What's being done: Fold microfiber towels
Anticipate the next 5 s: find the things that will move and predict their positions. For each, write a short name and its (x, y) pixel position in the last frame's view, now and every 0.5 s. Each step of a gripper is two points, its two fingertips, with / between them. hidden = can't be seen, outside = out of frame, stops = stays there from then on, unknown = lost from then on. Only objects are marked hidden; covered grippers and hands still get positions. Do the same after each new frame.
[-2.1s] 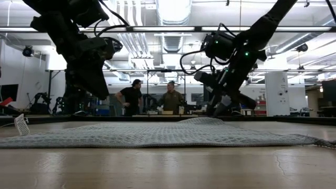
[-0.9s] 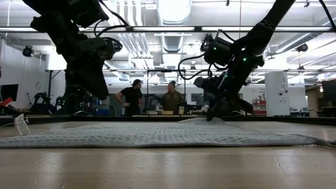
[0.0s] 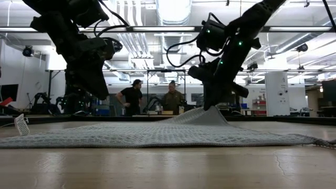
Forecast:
robot's right gripper: (206, 110)/(206, 110) (205, 109)/(205, 109) (196, 122)/(197, 122) (188, 112)/(188, 112) (189, 114)/(190, 114) (179, 106)/(186, 108) (177, 102)/(184, 104) (188, 99)/(193, 99) (190, 100)/(194, 101) (189, 100)/(193, 100) (186, 98)/(189, 99)

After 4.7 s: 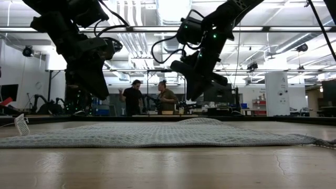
robot's right gripper: (188, 99)/(191, 100) (190, 104)/(193, 104) (195, 106)/(197, 107) (188, 104)/(194, 106) (193, 114)/(199, 116) (191, 113)/(195, 115) (188, 112)/(195, 115) (191, 114)/(196, 117) (194, 119)/(199, 121) (192, 118)/(198, 120) (194, 118)/(197, 120)

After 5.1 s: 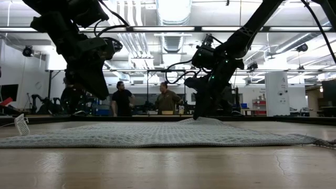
robot's left gripper: (104, 99)/(107, 95) (104, 99)/(107, 95) (104, 99)/(107, 95) (104, 99)/(107, 95) (104, 99)/(107, 95) (107, 97)/(111, 94) (109, 95)/(113, 93) (105, 103)/(108, 101) (103, 105)/(106, 104) (101, 110)/(107, 107) (99, 119)/(105, 117)

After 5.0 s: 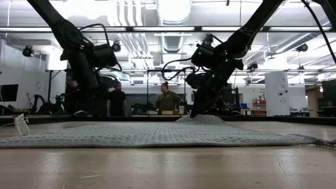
grey microfiber towel: (161, 133) (161, 133) (161, 133) (160, 133) (160, 133) (159, 131) (161, 128) stops
robot's left gripper: (99, 119)/(105, 117) (99, 125)/(105, 124) (101, 124)/(105, 123) (101, 124)/(101, 124) (102, 120)/(102, 120) (108, 106)/(108, 106) (104, 102)/(104, 102) (108, 98)/(108, 98) (105, 96)/(105, 96) (97, 96)/(97, 96) (93, 93)/(93, 93)
robot's right gripper: (191, 117)/(191, 117) (191, 116)/(191, 116) (190, 116)/(190, 116) (190, 116)/(190, 116) (190, 116)/(190, 116) (188, 114)/(188, 114) (189, 100)/(189, 100) (198, 97)/(198, 97) (197, 95)/(197, 95) (197, 94)/(197, 94) (198, 91)/(198, 91)

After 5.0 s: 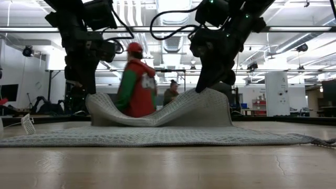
grey microfiber towel: (162, 125) (161, 125) (157, 127) (154, 129) (154, 129) (153, 129) (152, 130) (154, 129) (155, 128) (155, 125) (155, 123)
robot's left gripper: (93, 93)/(93, 93) (90, 92)/(90, 92) (90, 91)/(90, 91) (90, 91)/(90, 91) (90, 91)/(90, 91) (91, 91)/(91, 91) (91, 91)/(91, 91) (91, 91)/(91, 91) (90, 90)/(90, 90) (90, 78)/(90, 78) (86, 76)/(86, 76)
robot's right gripper: (198, 91)/(198, 91) (199, 90)/(199, 90) (203, 87)/(204, 89) (204, 89)/(208, 94) (224, 122)/(228, 123) (219, 120)/(222, 121) (223, 121)/(223, 121) (221, 115)/(221, 115) (223, 102)/(223, 102) (227, 93)/(227, 93) (234, 89)/(234, 89)

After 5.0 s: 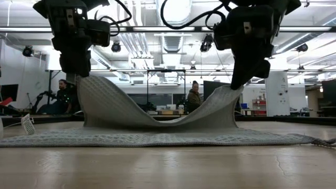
grey microfiber towel: (155, 123) (155, 123) (154, 122) (153, 119) (150, 115) (150, 115) (162, 129) (164, 132) stops
robot's left gripper: (86, 76)/(86, 76) (80, 74)/(80, 74) (69, 80)/(69, 80) (56, 78)/(56, 78) (46, 76)/(46, 76) (55, 80)/(55, 78) (62, 83)/(60, 78) (62, 84)/(60, 77) (64, 85)/(62, 77) (67, 85)/(65, 79) (67, 85)/(65, 79)
robot's right gripper: (234, 89)/(234, 89) (239, 88)/(239, 88) (243, 87)/(243, 87) (252, 86)/(252, 86) (256, 83)/(256, 84) (259, 91)/(259, 91) (255, 89)/(255, 89) (259, 87)/(259, 88) (260, 84)/(261, 92) (261, 100)/(264, 105) (253, 101)/(256, 105)

